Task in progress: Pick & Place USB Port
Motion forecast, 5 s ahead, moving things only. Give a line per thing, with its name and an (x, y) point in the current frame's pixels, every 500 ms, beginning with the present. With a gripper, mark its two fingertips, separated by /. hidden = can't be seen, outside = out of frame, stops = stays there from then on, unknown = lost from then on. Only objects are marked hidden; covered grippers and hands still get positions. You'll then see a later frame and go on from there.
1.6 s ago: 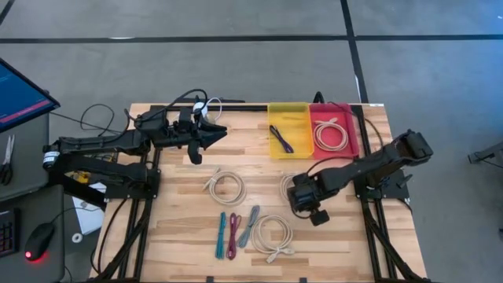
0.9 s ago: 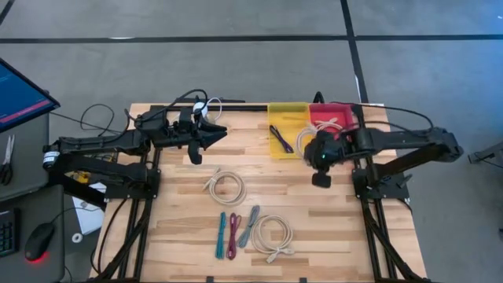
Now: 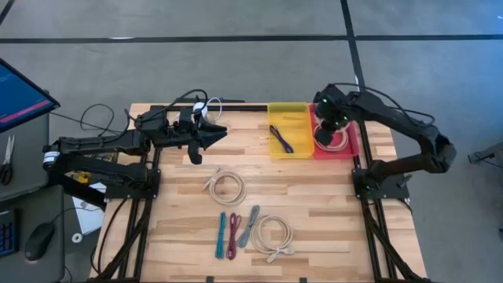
robot's left gripper: (227, 129)/(227, 133) (227, 129)/(227, 133) (227, 129)/(227, 133) (227, 129)/(227, 133) (227, 129)/(227, 133) (227, 129)/(227, 133) (228, 137)/(228, 140) (228, 159)/(228, 159) (248, 177)/(248, 177) (254, 193)/(254, 193) (260, 204)/(260, 204)
robot's right gripper: (322, 128)/(322, 127) (315, 129)/(316, 129) (316, 132)/(316, 131) (317, 131)/(321, 124) (321, 135)/(323, 130) (316, 145)/(317, 139) (309, 145)/(310, 139) (309, 140)/(311, 134) (310, 138)/(312, 132) (313, 134)/(316, 129) (315, 135)/(317, 130)

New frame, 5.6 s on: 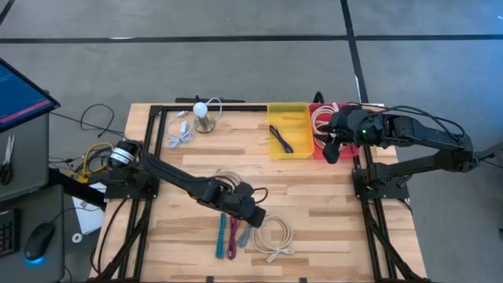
gray bundled USB cable: (248, 226) (248, 226) (248, 226) (248, 226) (248, 226) (248, 226) (249, 226) (250, 211) (251, 197) (252, 183) (254, 168)
robot's left gripper: (255, 215)/(255, 215) (253, 211)/(256, 213) (249, 208)/(254, 211) (253, 209)/(260, 213) (254, 213)/(261, 217) (256, 212)/(262, 215) (259, 212)/(259, 212) (258, 212)/(259, 212) (264, 188)/(264, 188) (257, 170)/(257, 170) (257, 165)/(258, 165)

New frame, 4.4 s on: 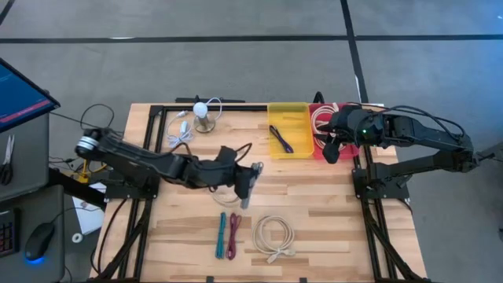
gray bundled USB cable: (251, 186) (254, 171) (256, 156) (260, 151) (264, 145) (264, 145) (262, 146) (261, 146) (263, 142) stops
robot's left gripper: (258, 171)/(258, 171) (257, 168)/(257, 169) (260, 149)/(260, 149) (268, 138)/(268, 138) stops
robot's right gripper: (314, 135)/(317, 129) (314, 135)/(317, 129) (299, 148)/(300, 142) (290, 152)/(289, 146) (271, 158)/(271, 153) (261, 158)/(261, 153) (259, 161)/(259, 156) (261, 167)/(260, 162) (260, 163)/(261, 152) (259, 154)/(260, 146) (259, 151)/(261, 142)

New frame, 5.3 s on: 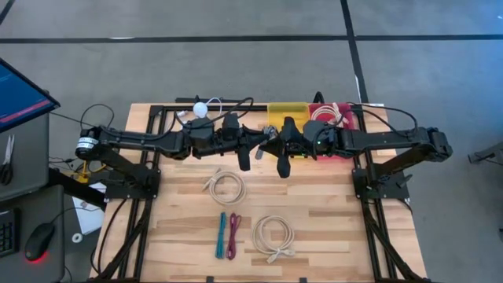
gray bundled USB cable: (266, 141) (266, 141) (275, 135) (293, 117) (293, 122) (290, 131) stops
robot's left gripper: (269, 134)/(269, 135) (268, 132)/(269, 136) (250, 128)/(251, 133) (246, 129)/(247, 134) stops
robot's right gripper: (260, 147)/(260, 146) (260, 147)/(260, 147) (269, 136)/(269, 136) (288, 119)/(288, 119) (288, 127)/(288, 127) (285, 135)/(286, 134) (286, 138)/(288, 135) (284, 131)/(287, 128) (281, 138)/(281, 133) (279, 148)/(278, 142) (279, 150)/(278, 143)

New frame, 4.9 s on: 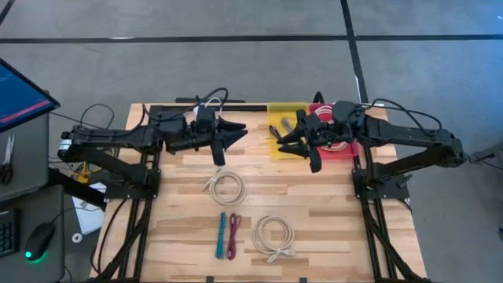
beige coiled cable: (226, 188) (226, 188) (226, 188) (226, 188) (226, 188) (226, 188) (226, 188) (225, 188) (225, 188) (222, 187) (219, 180)
robot's left gripper: (246, 126)/(247, 131) (226, 151)/(226, 154) (221, 164)/(221, 164) (222, 171)/(222, 171) (225, 180)/(225, 184) (223, 185)/(224, 196) (220, 191)/(220, 203) (220, 195)/(221, 205) (223, 198)/(224, 206) (221, 199)/(222, 205) (225, 200)/(225, 200)
robot's right gripper: (279, 150)/(278, 144) (279, 149)/(278, 143) (279, 146)/(278, 140) (279, 141)/(279, 136) (280, 137)/(280, 131) stops

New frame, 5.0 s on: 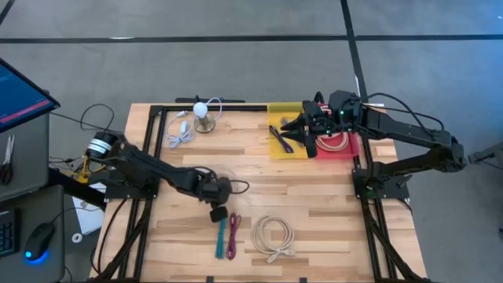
beige coiled cable: (219, 180) (224, 154) (228, 141) (231, 138) (235, 136) (238, 136) (240, 138) (242, 141) (246, 137) (249, 131) (252, 127)
robot's left gripper: (225, 200)/(225, 200) (227, 169)/(227, 170) (233, 146)/(234, 147) (242, 149)/(242, 150) (244, 151)/(244, 152) (244, 150)/(244, 151) (252, 153)/(253, 154) (253, 155)/(253, 155) (253, 154)/(253, 155) (251, 148)/(253, 156) (245, 142)/(249, 152)
robot's right gripper: (281, 134)/(281, 129) (286, 135)/(286, 130) (281, 130)/(280, 127) (262, 127)/(261, 126) (250, 138)/(248, 138) (247, 135)/(245, 135) (247, 136)/(245, 136) (247, 142)/(245, 141) (246, 141)/(245, 141) (246, 136)/(246, 136) (259, 125)/(259, 125)

